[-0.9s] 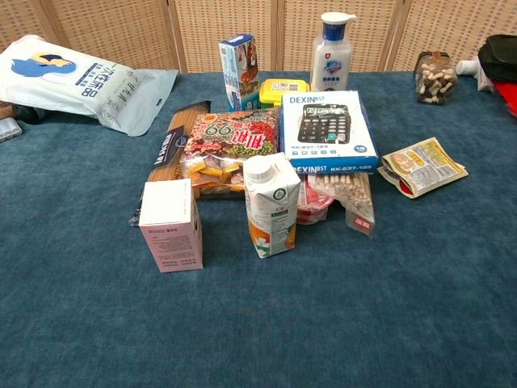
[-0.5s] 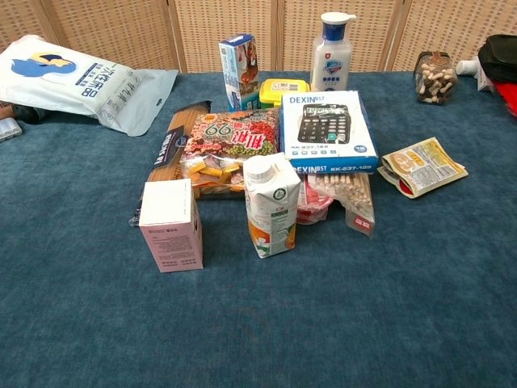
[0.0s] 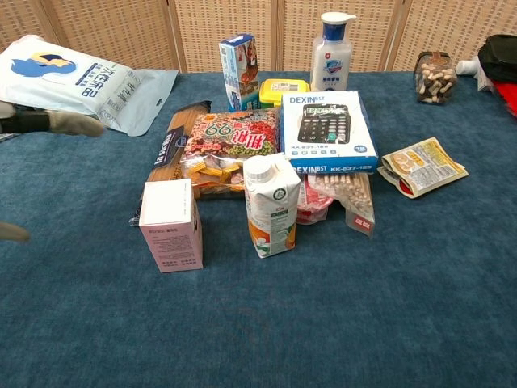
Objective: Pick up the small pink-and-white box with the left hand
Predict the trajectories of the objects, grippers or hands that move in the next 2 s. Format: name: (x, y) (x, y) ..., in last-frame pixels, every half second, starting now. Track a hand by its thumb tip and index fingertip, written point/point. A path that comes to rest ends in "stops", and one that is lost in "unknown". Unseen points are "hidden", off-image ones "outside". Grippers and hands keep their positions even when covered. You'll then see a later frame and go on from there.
small pink-and-white box: (172, 226) (172, 226) (172, 222) (160, 182) (142, 123)
left robot hand: (29, 237)/(104, 130) (120, 254)/(191, 152) (151, 249)/(193, 182) (157, 208)/(183, 158) (140, 151)/(166, 96)

